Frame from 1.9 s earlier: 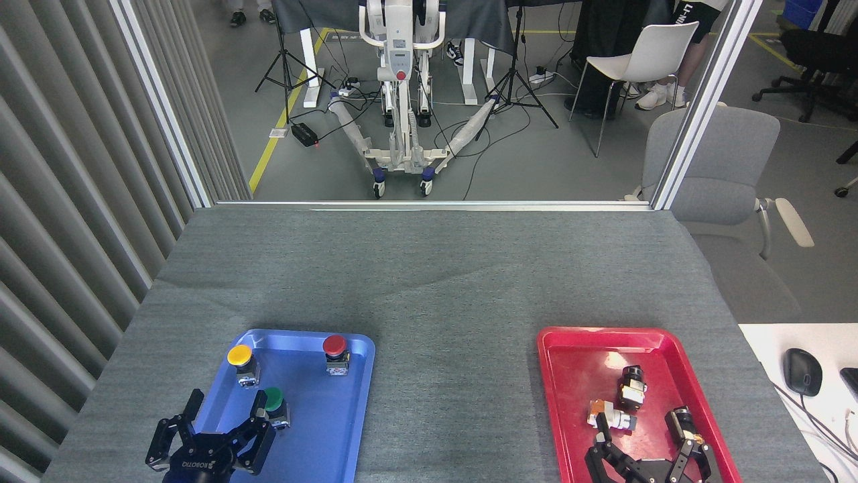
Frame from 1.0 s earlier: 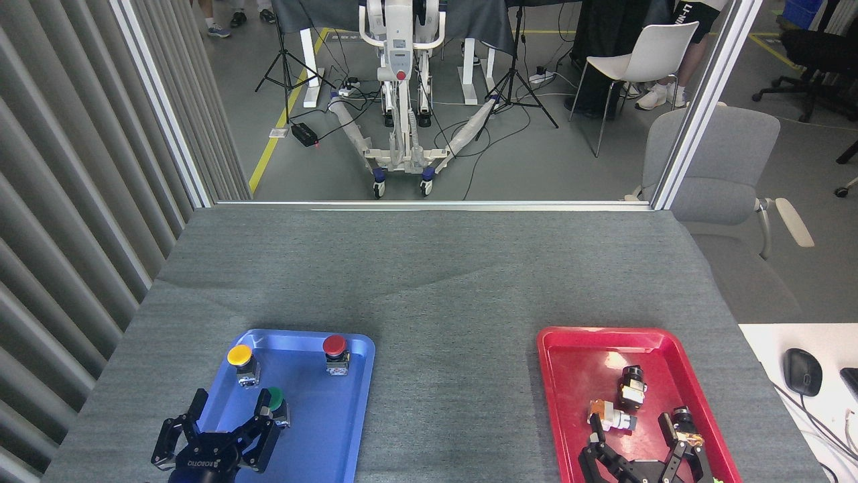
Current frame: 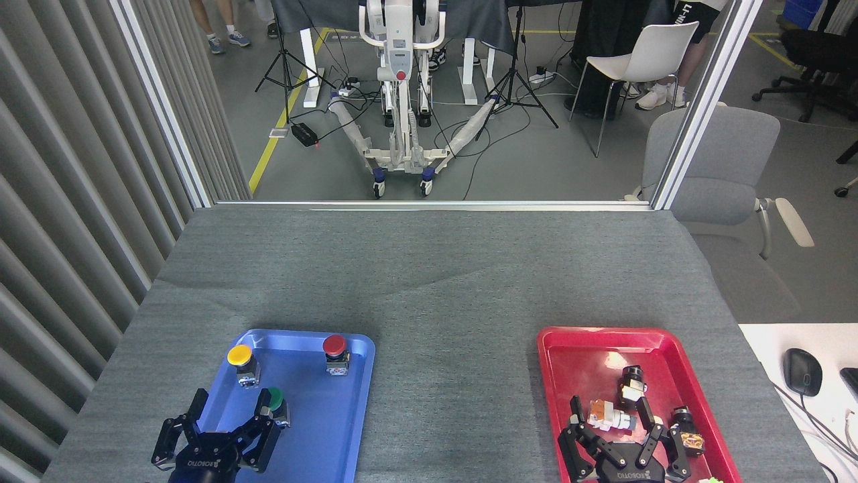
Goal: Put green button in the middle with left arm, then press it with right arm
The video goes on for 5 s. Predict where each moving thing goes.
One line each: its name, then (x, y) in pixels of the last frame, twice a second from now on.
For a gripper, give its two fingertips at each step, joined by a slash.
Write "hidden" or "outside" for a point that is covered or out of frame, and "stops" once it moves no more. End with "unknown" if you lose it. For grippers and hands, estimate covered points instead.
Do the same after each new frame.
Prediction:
green push button: (275, 408) (275, 408) (275, 408) (275, 408) (275, 408) (275, 408) (275, 408) (273, 408) (277, 407) (301, 389) (405, 360)
robot's left gripper: (203, 385)/(261, 384) (204, 383)/(262, 382) (206, 383)/(264, 383) (209, 383)/(266, 383) (215, 387)/(272, 388) (243, 398)/(296, 401) (254, 412)/(305, 413) (252, 415)/(303, 413) (278, 400)/(295, 399) (292, 385)/(292, 385) (415, 342)/(415, 342)
robot's right gripper: (638, 396)/(576, 397) (635, 411)/(574, 411) (636, 412)/(575, 411) (634, 410)/(573, 409) (634, 404)/(574, 403) (637, 404)/(576, 402) (636, 403)/(576, 401) (637, 405)/(576, 402) (640, 407)/(580, 404) (655, 419)/(594, 415) (647, 417)/(586, 416)

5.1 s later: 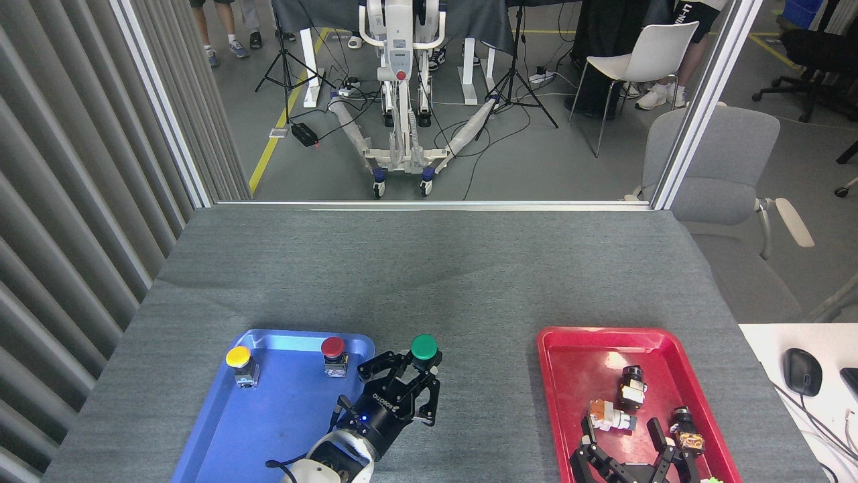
green push button: (425, 356) (456, 380) (451, 390) (445, 392) stops
robot's left gripper: (430, 342)/(430, 342) (462, 367)/(464, 368) (437, 372)/(472, 392) (436, 367)/(481, 393) (314, 346)/(371, 357) (271, 362)/(327, 367) (268, 369)/(324, 374) (268, 371)/(324, 375) (265, 368)/(321, 371) (263, 365)/(318, 365) (263, 364)/(318, 364)
robot's right gripper: (648, 417)/(586, 417) (649, 419)/(588, 419) (649, 419)/(588, 418) (642, 418)/(583, 416) (588, 398)/(578, 398) (519, 381)/(519, 381) (454, 374)/(454, 374) (439, 379)/(439, 379) (442, 375)/(442, 375) (556, 389)/(499, 392) (664, 415)/(601, 413)

